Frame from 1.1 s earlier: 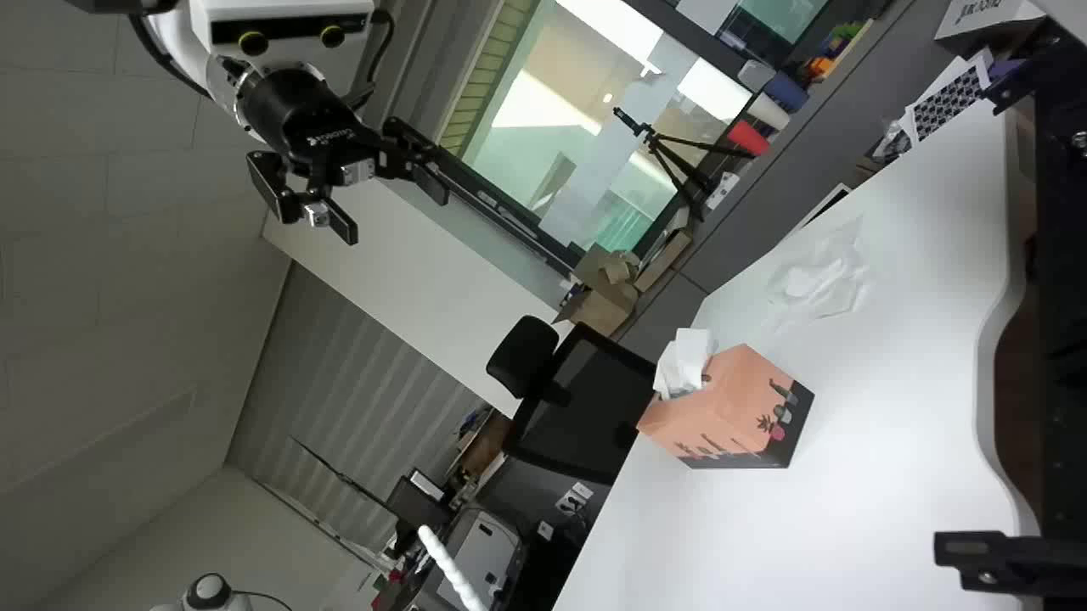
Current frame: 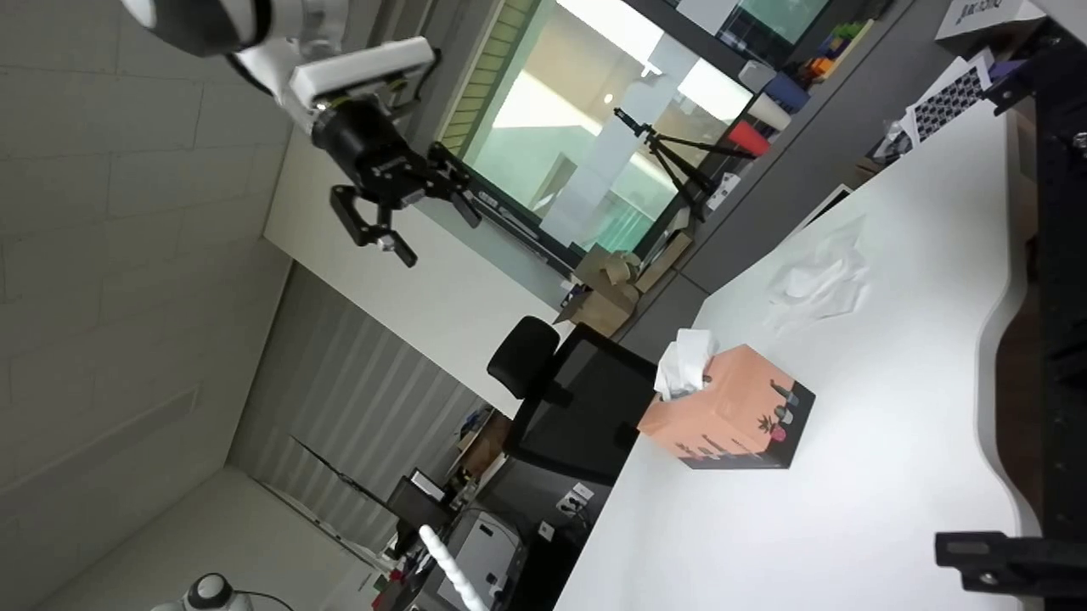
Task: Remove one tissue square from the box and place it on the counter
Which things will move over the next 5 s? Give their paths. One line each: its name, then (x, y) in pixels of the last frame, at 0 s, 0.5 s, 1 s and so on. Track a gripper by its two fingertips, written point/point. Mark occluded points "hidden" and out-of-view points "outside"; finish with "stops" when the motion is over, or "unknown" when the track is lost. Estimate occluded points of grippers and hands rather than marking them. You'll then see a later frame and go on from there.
black robot gripper: (411, 263)/(476, 224) (531, 271)/(576, 234) (639, 290)/(681, 249) (659, 289)/(711, 261) (663, 290)/(719, 260) (669, 303)/(725, 277) (674, 332)/(729, 310) (672, 356)/(722, 336) (664, 365)/(711, 346) (658, 371)/(701, 355) (662, 368)/(688, 358)

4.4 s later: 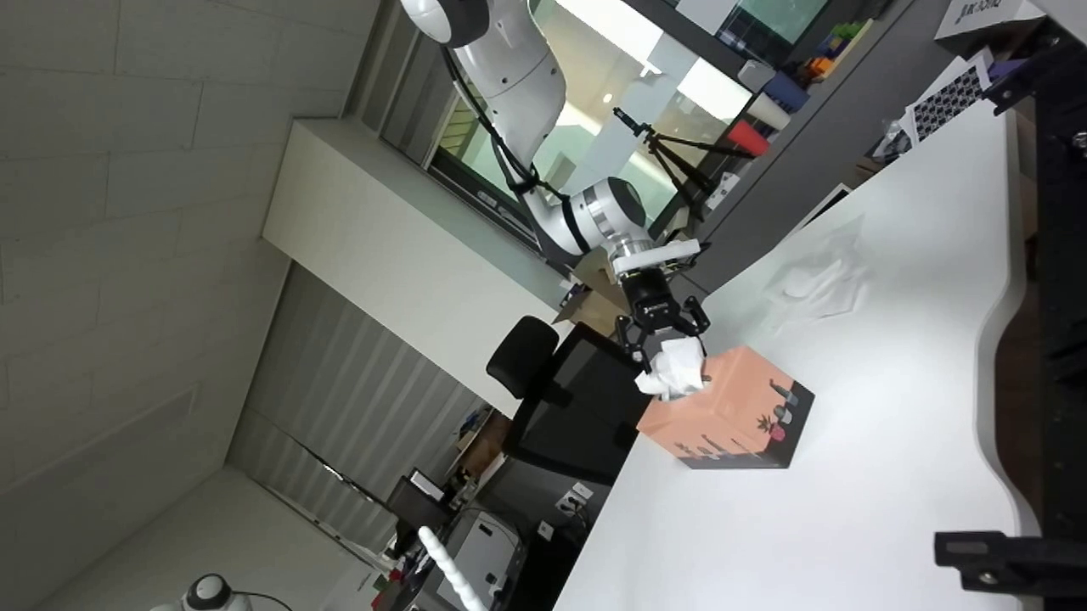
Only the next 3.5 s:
white tissue: (674, 370) (674, 369) (674, 369) (670, 344) (664, 303) (696, 287) (753, 289) (766, 289)
black robot gripper: (657, 372)/(703, 355) (661, 369)/(690, 358) (664, 366)/(678, 360) (654, 334)/(661, 331) (635, 283)/(642, 280) (663, 259)/(668, 255) (724, 273)/(727, 268) (710, 287)/(724, 265)

